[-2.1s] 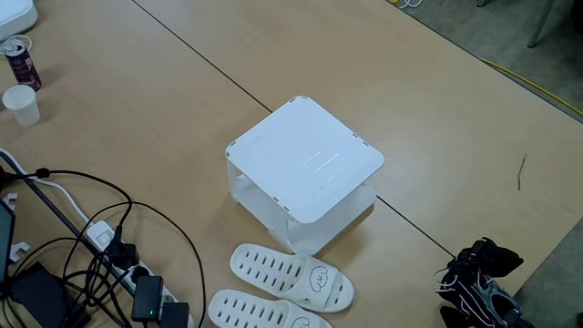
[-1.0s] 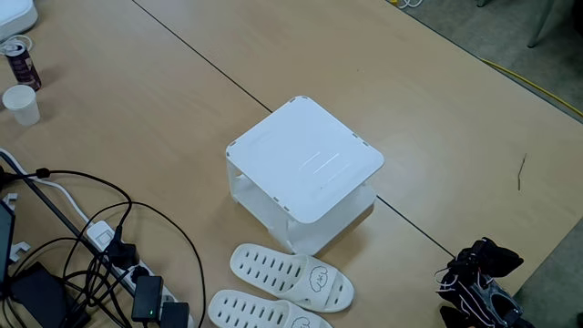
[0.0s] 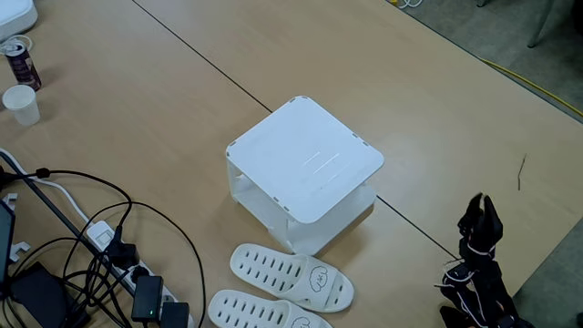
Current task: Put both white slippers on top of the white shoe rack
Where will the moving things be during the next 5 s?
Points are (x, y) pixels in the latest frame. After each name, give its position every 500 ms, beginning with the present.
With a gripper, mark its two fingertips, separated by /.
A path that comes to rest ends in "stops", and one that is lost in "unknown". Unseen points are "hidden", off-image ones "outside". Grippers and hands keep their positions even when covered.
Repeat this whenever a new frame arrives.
gripper: (484, 193)/(483, 193) (462, 161)/(461, 161) (394, 167)/(394, 167) (365, 233)/(365, 234) (361, 299)/(361, 299) (352, 307)/(355, 309) (331, 324)/(334, 326) (323, 326)/outside outside outside outside

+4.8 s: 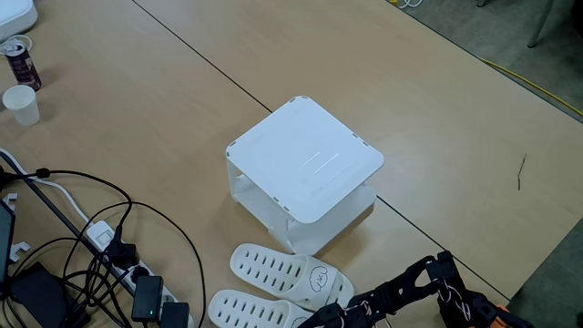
white slipper: (271, 322) (268, 315) (266, 308) (270, 248) (280, 198) (280, 185) (281, 172) stops
gripper: outside (295, 326)/outside (298, 305)/(298, 306) (302, 249)/(301, 250) (309, 201)/(309, 202) (318, 170)/(318, 171) (302, 177)/(302, 178) (300, 176)/(300, 177) (302, 174)/(302, 175) (301, 177)/(300, 186) (301, 178)/(301, 187)

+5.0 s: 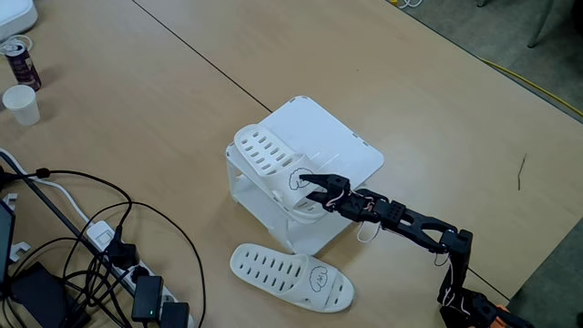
gripper: (301, 178)/(301, 187) (315, 179)/(315, 187) (328, 172)/(327, 181) (332, 167)/(331, 176) (330, 176)/(328, 184) (356, 166)/(354, 175) (351, 171)/(350, 180) (343, 178)/(342, 187) (341, 180)/(340, 189) (360, 169)/(358, 178) (364, 217)/(363, 225)

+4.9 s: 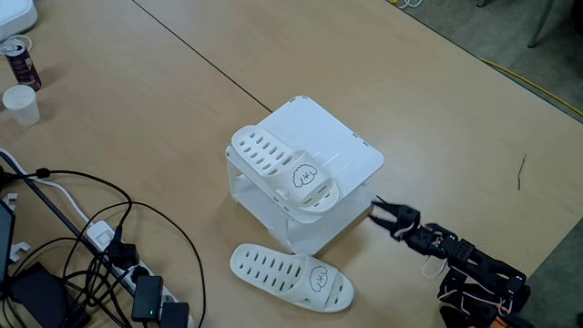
white slipper: (292, 278) (292, 278) (292, 278) (292, 278) (292, 278) (291, 277) (290, 277) (293, 286) (297, 273) (300, 242) (316, 187)
gripper: (370, 204)/(368, 212) (349, 260)/(352, 268) (338, 279)/(341, 286) (335, 276)/(340, 286) (323, 273)/(328, 283) (313, 271)/(318, 282) (313, 268)/(313, 270) (322, 288)/(322, 289) (327, 270)/(327, 272) (333, 234)/(333, 235) (352, 189)/(352, 190)

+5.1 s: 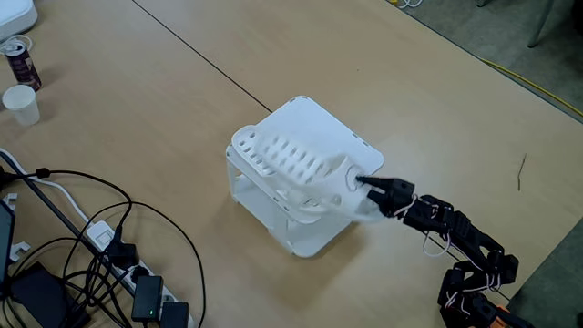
white slipper: (320, 176) (326, 158) (333, 140) (340, 122) (335, 128) (326, 135) stops
gripper: (357, 177)/(357, 178) (377, 142)/(376, 143) (354, 133)/(354, 134) (359, 125)/(359, 127) (354, 130)/(354, 132) (344, 137)/(344, 138) (340, 141)/(340, 142) (340, 143)/(340, 145) (340, 144)/(340, 152) (353, 137)/(352, 147) (356, 135)/(355, 145)

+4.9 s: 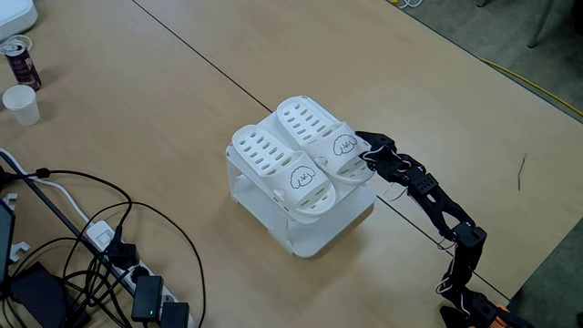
gripper: (356, 135)/(355, 145) (359, 134)/(358, 143) (360, 139)/(359, 149) (368, 145)/(366, 154) (373, 168)/(373, 169) (403, 189)/(403, 189) (457, 203)/(456, 202) (510, 241)/(510, 240) (520, 252)/(519, 251) stops

